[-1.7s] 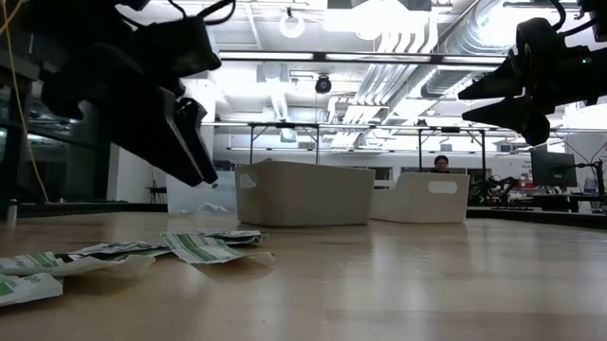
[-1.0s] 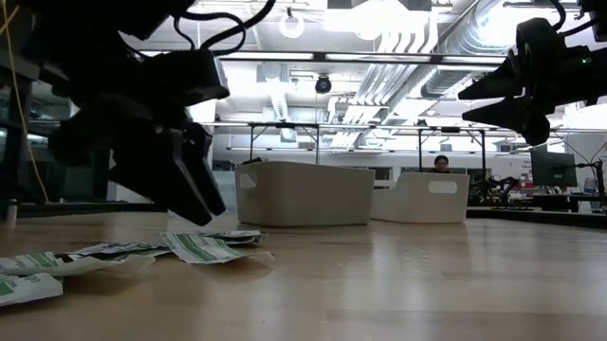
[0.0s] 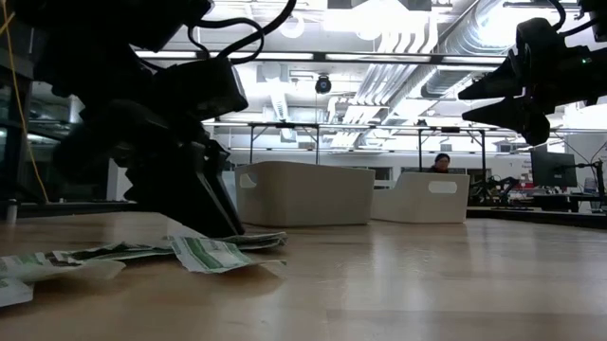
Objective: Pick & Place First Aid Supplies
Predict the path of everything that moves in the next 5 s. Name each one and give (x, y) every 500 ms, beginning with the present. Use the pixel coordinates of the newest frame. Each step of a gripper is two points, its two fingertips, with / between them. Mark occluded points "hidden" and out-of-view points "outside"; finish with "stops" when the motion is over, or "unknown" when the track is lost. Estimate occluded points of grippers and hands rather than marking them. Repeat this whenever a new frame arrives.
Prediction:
small white packet: (249, 240) (249, 234) (227, 212) (200, 186) (189, 154) (220, 148) (255, 151) (283, 153) hidden hidden hidden
small printed sachet: (244, 245) (243, 245) (222, 244) (196, 242) (178, 241) stops
black and white packet: (102, 252) (98, 252) (84, 252) (69, 253) (59, 253) stops
green-striped bandage packet: (217, 256) (217, 256) (210, 256) (201, 256) (194, 257) stops
green and white bandage packet: (130, 253) (128, 253) (114, 253) (98, 254) (87, 254) stops
robot's left gripper: (209, 251)/(199, 259) (197, 265)/(196, 266) (178, 235)/(177, 235) (181, 180)/(181, 180) (189, 137)/(189, 137) (240, 108)/(240, 108) (270, 113)/(270, 113) (279, 145)/(279, 145) (275, 161)/(275, 161) (269, 161)/(271, 164) (260, 137)/(261, 140)

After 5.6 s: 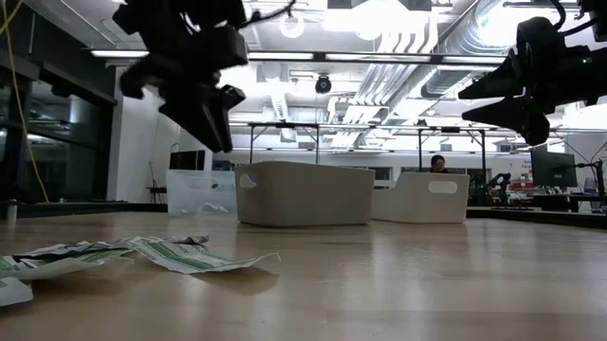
small printed sachet: (178, 241) (178, 241) (178, 241) (178, 241) (178, 241) (196, 239) (199, 240) (202, 238) (181, 230) hidden hidden
robot's left gripper: (229, 132)/(221, 132) (217, 129)/(196, 127) (236, 156)/(211, 156) (250, 173)/(196, 181) (243, 194)/(190, 203) (244, 230)/(194, 242) (224, 256)/(177, 264) (202, 260)/(192, 262) (200, 219)/(200, 219) (232, 127)/(232, 127) outside

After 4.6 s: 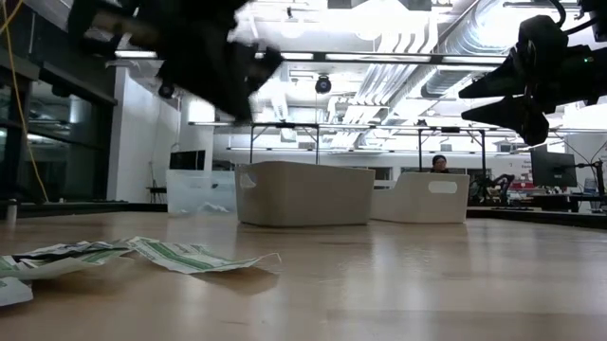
small printed sachet: hidden hidden (323, 16) (326, 19) (329, 26) (328, 32) (328, 32) (328, 32) (329, 34) (343, 60) (380, 111)
robot's left gripper: (246, 100)/(246, 100) outside outside outside (338, 6)/(338, 6) (332, 10)/(332, 10) (332, 10)/(332, 10) (334, 8)/(334, 8) (334, 11)/(334, 10) (327, 5)/(336, 2) outside
robot's right gripper: (459, 95)/(462, 114) (459, 96)/(462, 113) (458, 94)/(462, 113) (458, 69)/(462, 92) (419, 44)/(426, 64) (343, 33)/(354, 50) (325, 33)/(337, 49) (327, 43)/(329, 47) (327, 48)/(327, 48) (332, 63)/(332, 63) (381, 115)/(381, 115)

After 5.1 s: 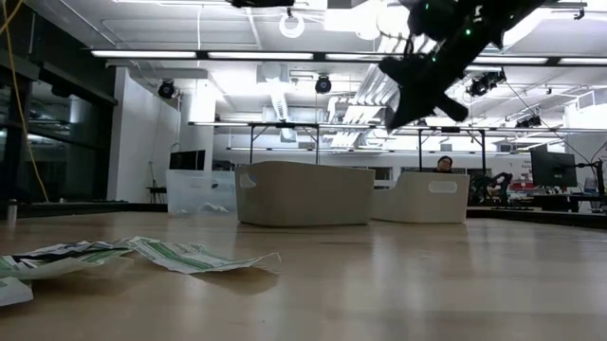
small printed sachet: (390, 119) (399, 165) (407, 173) hidden hidden hidden hidden hidden hidden hidden hidden
robot's left gripper: outside outside (239, 10)/(237, 9) (220, 28)/(212, 26) (194, 66)/(179, 60) (168, 102)/(145, 95) (164, 98)/(139, 91) (172, 95)/(152, 87) (188, 91)/(174, 83) (189, 91)/(177, 81) (165, 111)/(142, 96)
robot's right gripper: (389, 126)/(389, 126) (403, 172)/(403, 172) (413, 181)/(413, 181) (408, 173)/(420, 180) (418, 121)/(429, 129) (434, 91)/(445, 99) (416, 110)/(425, 123) (439, 103)/(443, 119) (465, 100)/(464, 115) (480, 96)/(471, 107) (480, 96)/(471, 106)

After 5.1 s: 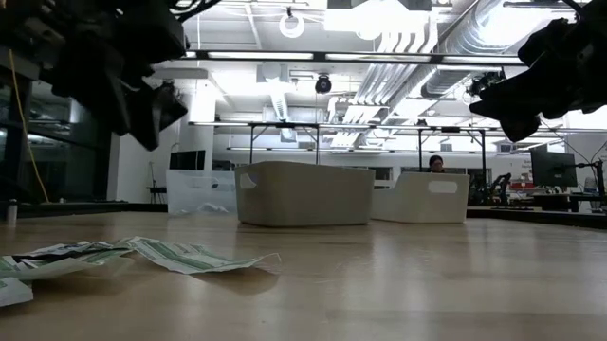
black and white packet: (59, 253) (59, 253) (59, 253) (58, 253) (58, 252) (61, 251) (72, 243) (59, 145) (130, 130) (201, 115) (233, 120)
green and white bandage packet: (87, 254) (87, 254) (87, 254) (87, 254) (87, 254) (87, 256) (85, 255) (66, 249) stops
long green and white packet: (49, 268) (49, 268) (49, 268) (49, 268) (49, 268) (49, 268) (43, 267) (30, 269) stops
robot's left gripper: (157, 120)/(131, 104) (118, 142)/(76, 122) (103, 180)/(61, 166) (95, 227)/(50, 227) (98, 240)/(53, 255) (69, 259)/(45, 267) (51, 254)/(50, 254) (74, 134)/(74, 134) (149, 58)/(149, 58) (228, 82)/(228, 82) (230, 110)/(230, 110)

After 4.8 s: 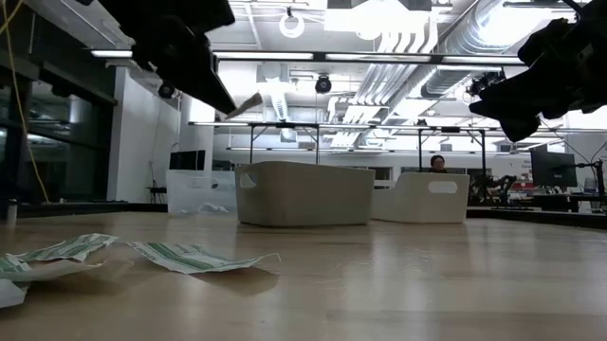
black and white packet: (244, 106) (217, 141) (205, 155) (198, 177) (205, 201) (208, 207) stops
robot's left gripper: (238, 93)/(238, 93) (207, 130)/(207, 130) (200, 139)/(200, 139) (200, 155)/(200, 155) (206, 156)/(203, 159) (211, 137)/(206, 141) (185, 116)/(174, 114) (155, 81)/(143, 75) (133, 94)/(117, 89) (107, 162)/(86, 158) (104, 210)/(87, 214)

